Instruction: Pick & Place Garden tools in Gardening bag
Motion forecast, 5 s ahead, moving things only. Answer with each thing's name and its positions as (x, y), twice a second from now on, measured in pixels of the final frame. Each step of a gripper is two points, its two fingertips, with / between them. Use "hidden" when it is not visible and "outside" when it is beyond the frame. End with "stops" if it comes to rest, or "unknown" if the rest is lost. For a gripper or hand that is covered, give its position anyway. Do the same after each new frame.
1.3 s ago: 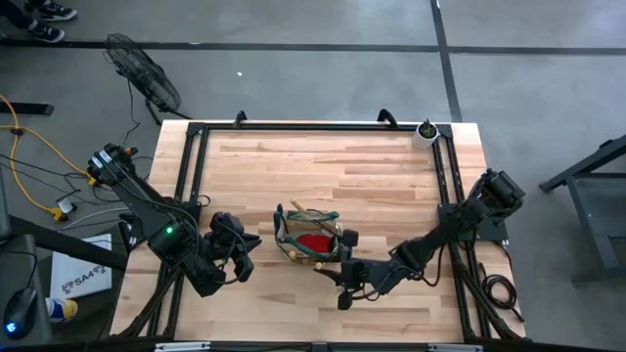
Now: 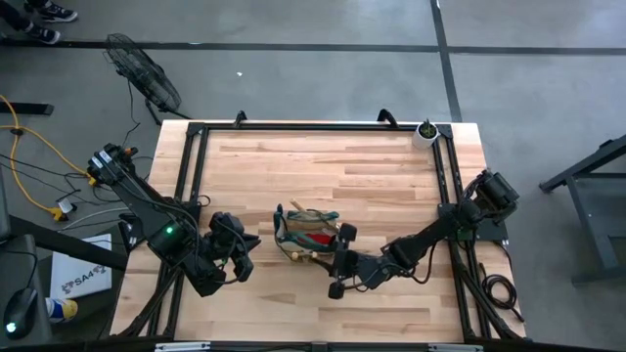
robot's left gripper: (259, 238)/(261, 240) (259, 239)/(261, 241) (258, 229)/(259, 232) (257, 233)/(257, 236) (261, 222)/(262, 224) (262, 199)/(262, 201) (249, 182)/(250, 184) (236, 177)/(237, 178) (238, 182)/(239, 184) (245, 188)/(245, 190) (247, 191)/(247, 193)
robot's right gripper: (310, 258)/(312, 251) (311, 263)/(314, 246) (328, 266)/(330, 248) (350, 255)/(353, 240) (380, 243)/(374, 232) (388, 215)/(380, 205) (393, 204)/(386, 194) (392, 191)/(390, 182) stops

